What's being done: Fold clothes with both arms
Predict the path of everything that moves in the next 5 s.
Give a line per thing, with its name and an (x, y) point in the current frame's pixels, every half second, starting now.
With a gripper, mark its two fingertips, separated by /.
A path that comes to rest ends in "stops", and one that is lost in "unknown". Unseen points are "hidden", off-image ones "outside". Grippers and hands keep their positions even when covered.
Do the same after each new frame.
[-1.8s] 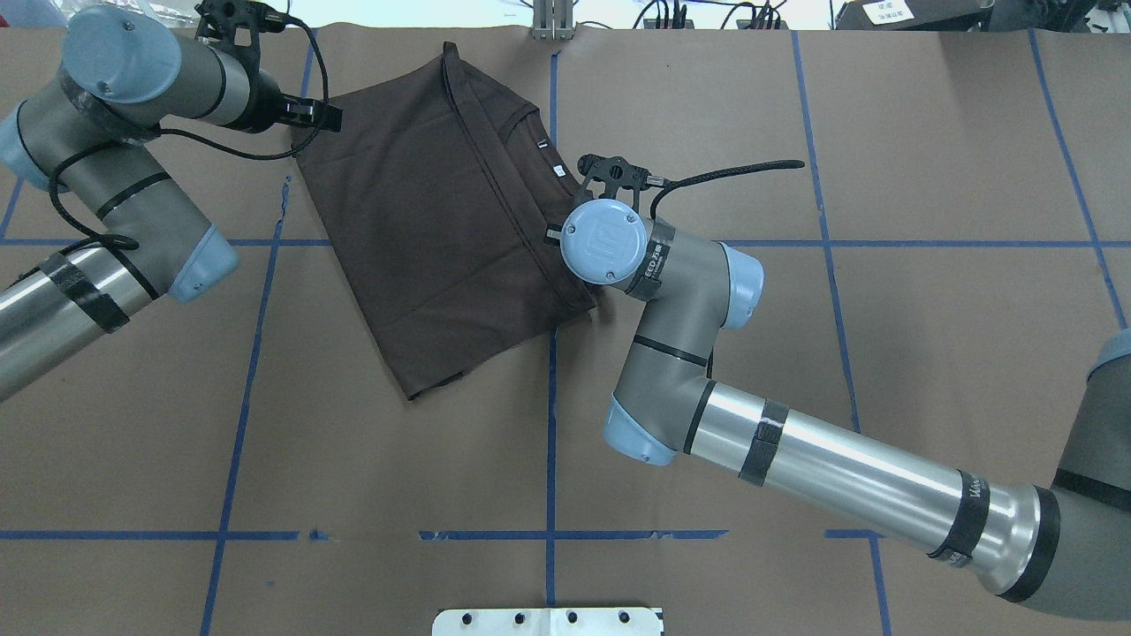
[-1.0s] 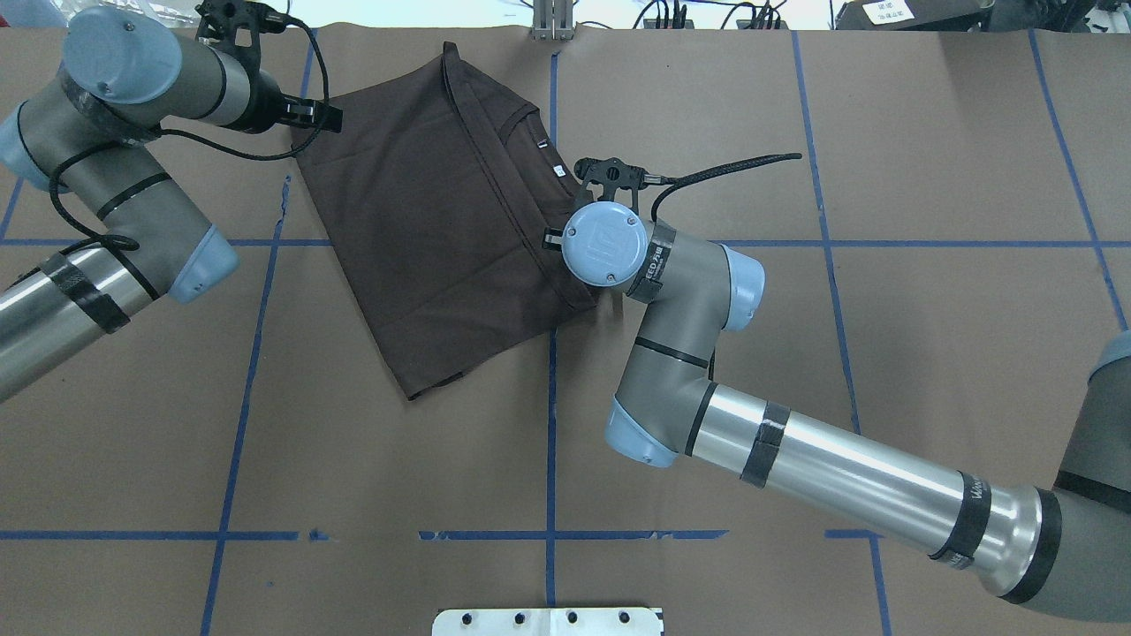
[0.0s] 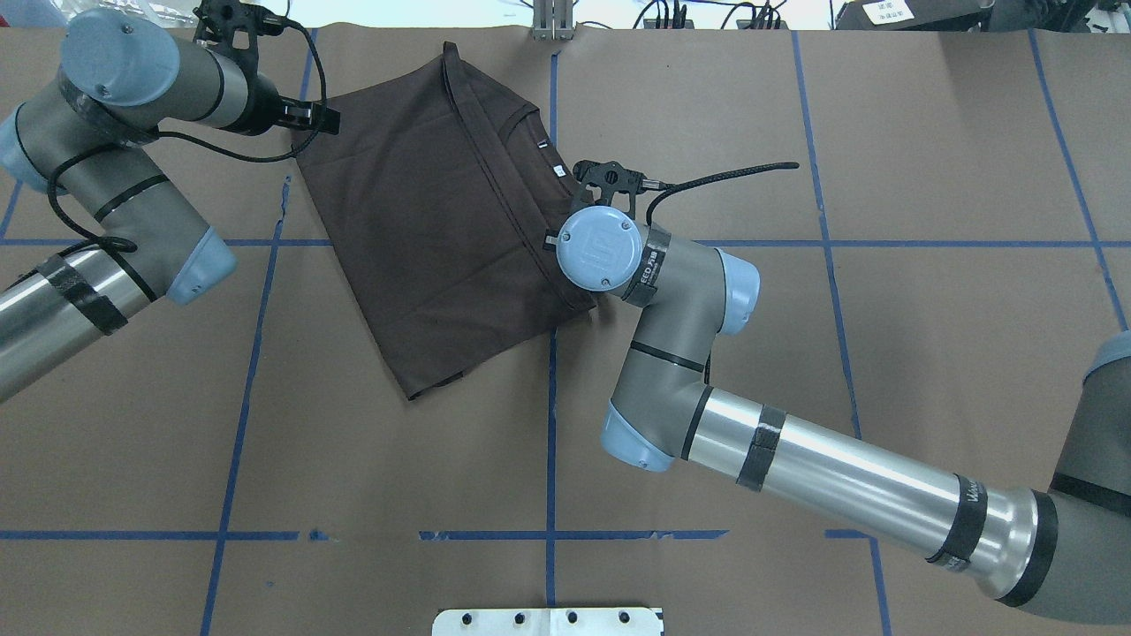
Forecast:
dark brown T-shirt: (444, 219) (474, 240) (505, 265) (536, 296) stops
robot's left gripper: (277, 117)/(336, 127) (277, 117)/(336, 127) (283, 116)/(342, 126) (290, 121)/(349, 130) (277, 160)/(335, 164) (259, 206)/(317, 206) stops
robot's right gripper: (589, 250)/(590, 250) (602, 253)/(603, 253) (647, 337)/(648, 337) (653, 391)/(657, 391) (626, 406)/(675, 405) (599, 427)/(663, 412) (590, 452)/(647, 428) (603, 454)/(637, 439) (619, 442)/(622, 440) (619, 434)/(621, 433) (651, 439)/(656, 439)

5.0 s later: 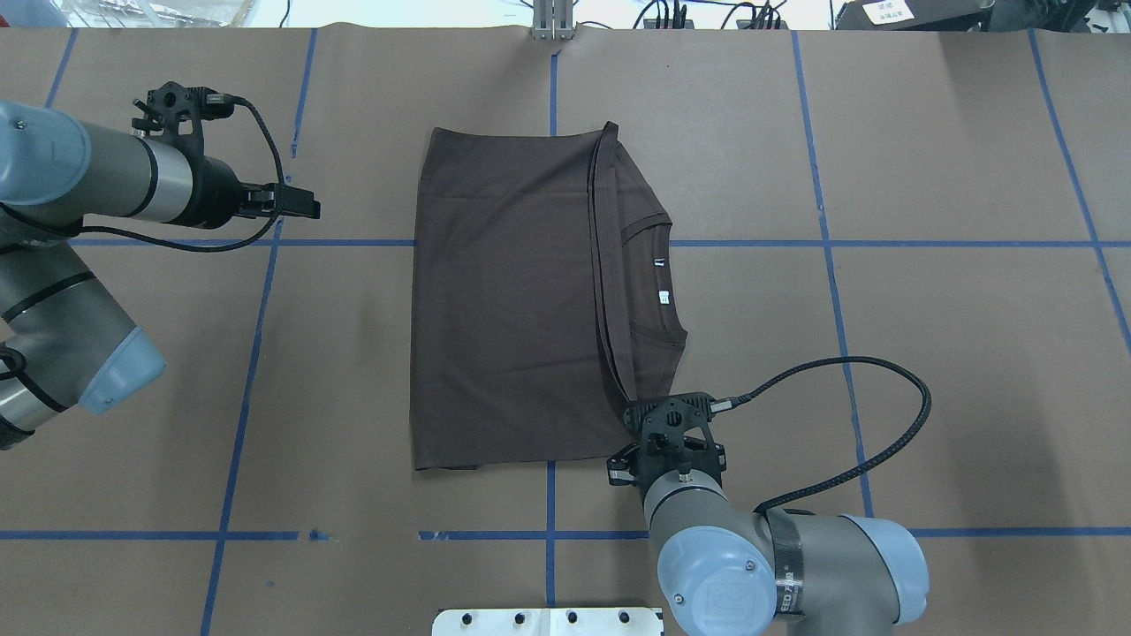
robot's left gripper: (260, 210)/(318, 211) (260, 211)/(319, 212) (261, 212)/(319, 213) (261, 212)/(320, 213) (262, 212)/(320, 213) (262, 213)/(320, 214) (263, 214)/(321, 215) (264, 214)/(322, 216) (302, 246)/(359, 243) (366, 346)/(424, 334) (417, 434)/(443, 424)
robot's right gripper: (651, 438)/(656, 438) (643, 460)/(668, 460) (643, 452)/(673, 451) (615, 398)/(680, 388) (608, 387)/(675, 372) (620, 392)/(685, 375) (648, 390)/(711, 369) (688, 355)/(753, 335) (627, 324)/(695, 316) (616, 317)/(681, 320) (617, 316)/(682, 321)

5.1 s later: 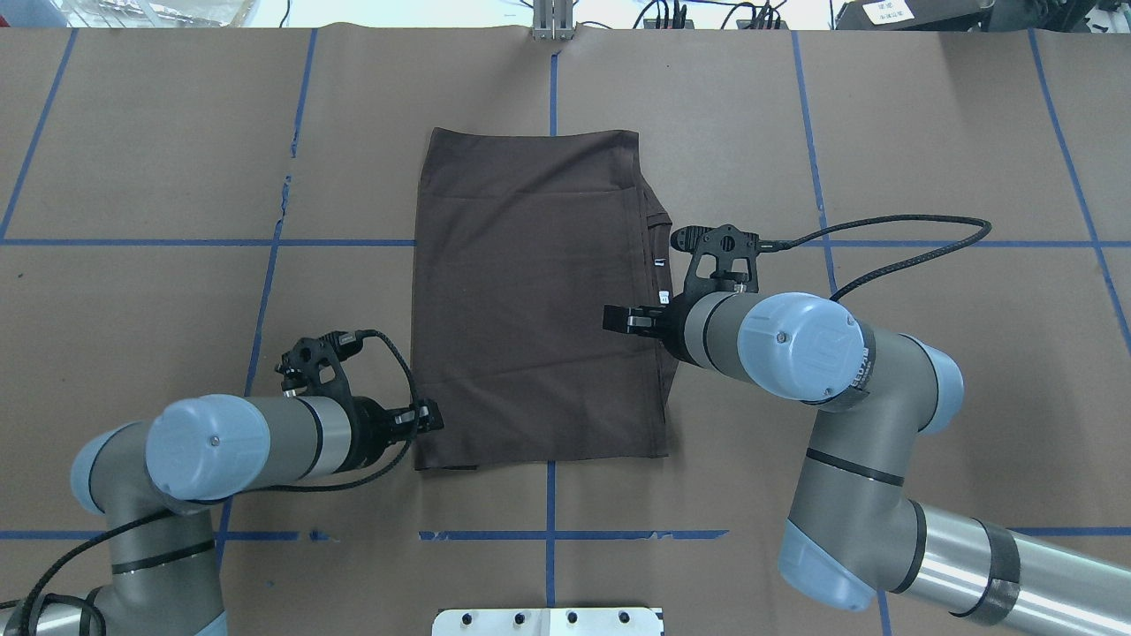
robot's left gripper: (419, 442)/(443, 433) (412, 453)/(438, 443) (411, 464)/(437, 454) (413, 468)/(439, 458) (419, 465)/(441, 456) (432, 460)/(433, 460) stops
robot's right gripper: (617, 316)/(682, 321) (618, 316)/(683, 321) (619, 316)/(684, 322) (620, 317)/(685, 322) (621, 317)/(686, 322) (623, 321)/(688, 329) (626, 367)/(673, 388) (626, 409)/(669, 427) stops

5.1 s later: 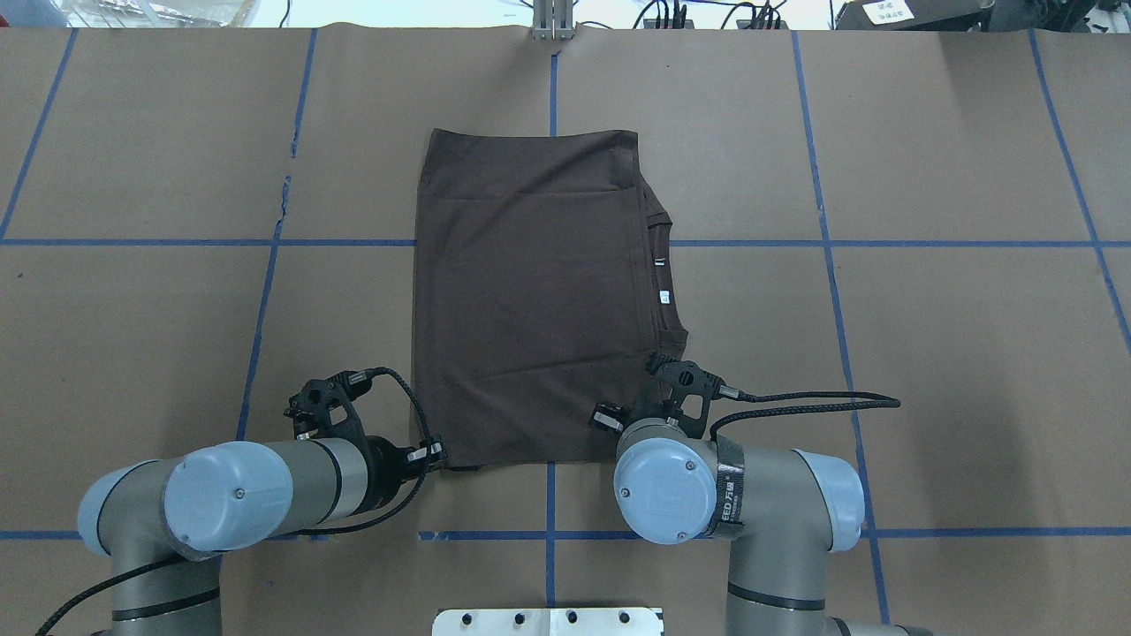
dark brown T-shirt: (543, 299) (543, 299) (543, 299) (544, 301) (544, 302) (537, 318) (536, 375) (538, 354) (541, 332) (543, 320) (545, 312)
robot's left gripper: (436, 460)/(437, 460) (438, 460)/(439, 460) (439, 460)/(441, 460) (439, 461)/(440, 460) (439, 461)/(440, 460) (443, 468)/(444, 467) (424, 498)/(425, 498) (435, 476)/(437, 475) (423, 365)/(424, 365) (424, 287)/(425, 287) (429, 269)/(430, 268)
robot's right gripper: (625, 416)/(663, 431) (620, 411)/(657, 429) (619, 410)/(656, 428) (630, 416)/(643, 421) (634, 418)/(638, 419) (627, 413)/(630, 415) (639, 454)/(643, 456) (643, 421)/(647, 423) (633, 359)/(637, 361) (628, 311)/(631, 313) (620, 280)/(624, 282)

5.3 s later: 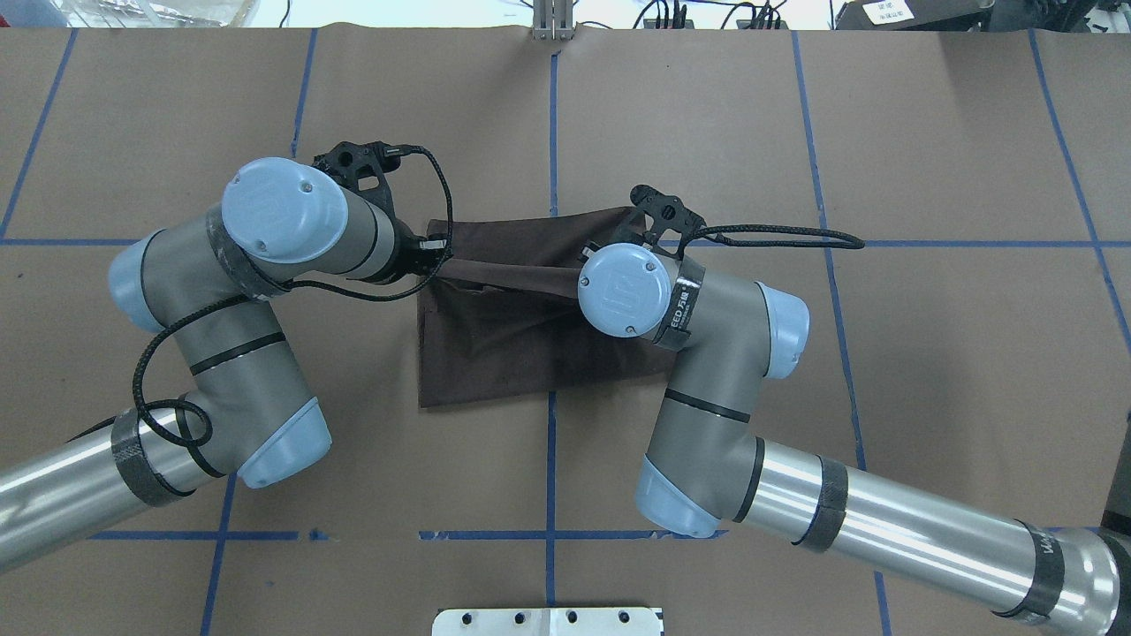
robot's left gripper: (425, 266)/(426, 266) (427, 265)/(428, 265) (399, 243)/(435, 241) (375, 232)/(442, 230) (373, 233)/(439, 231) (372, 234)/(437, 232) (375, 244)/(441, 242) (396, 251)/(458, 245) (389, 255)/(449, 250) (357, 214)/(417, 213) (340, 182)/(401, 183)
robot's right gripper: (626, 272)/(630, 274) (629, 269)/(635, 271) (578, 263)/(633, 276) (557, 308)/(621, 311) (582, 290)/(644, 287) (637, 218)/(697, 218) (656, 149)/(717, 153) (637, 150)/(700, 155) (636, 155)/(699, 160) stops

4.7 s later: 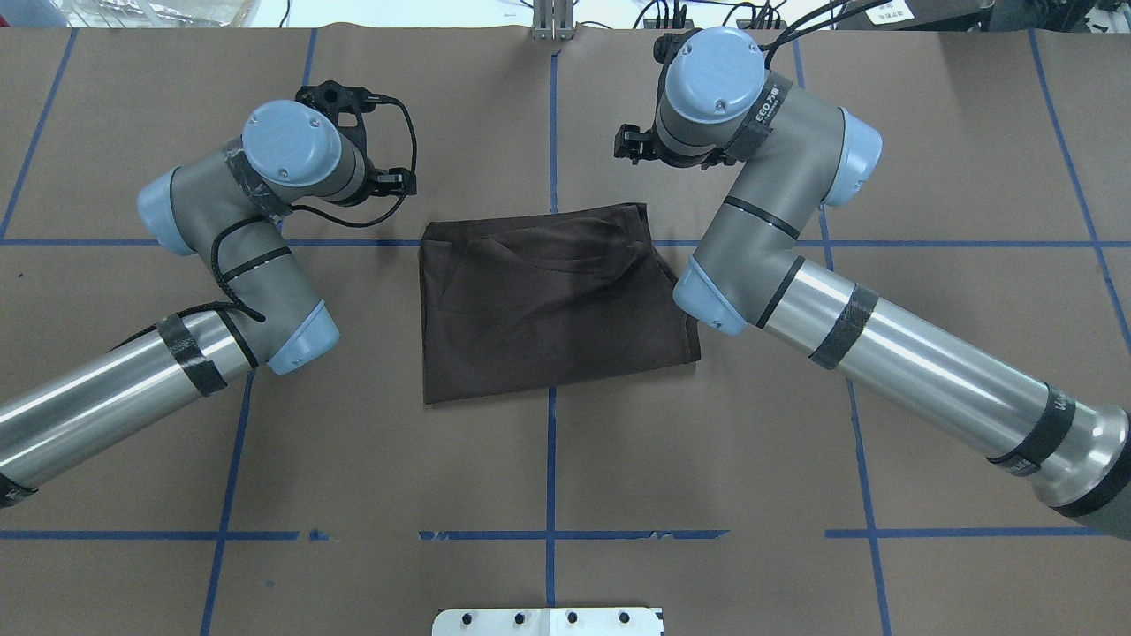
robot's left gripper: (341, 192)/(402, 193) (338, 184)/(401, 184) (232, 185)/(305, 199) outside/(53, 181) outside outside outside outside outside stops
robot's right gripper: (637, 158)/(700, 162) (640, 171)/(704, 175) (763, 184)/(834, 176) (1022, 198)/(1092, 178) outside outside stops

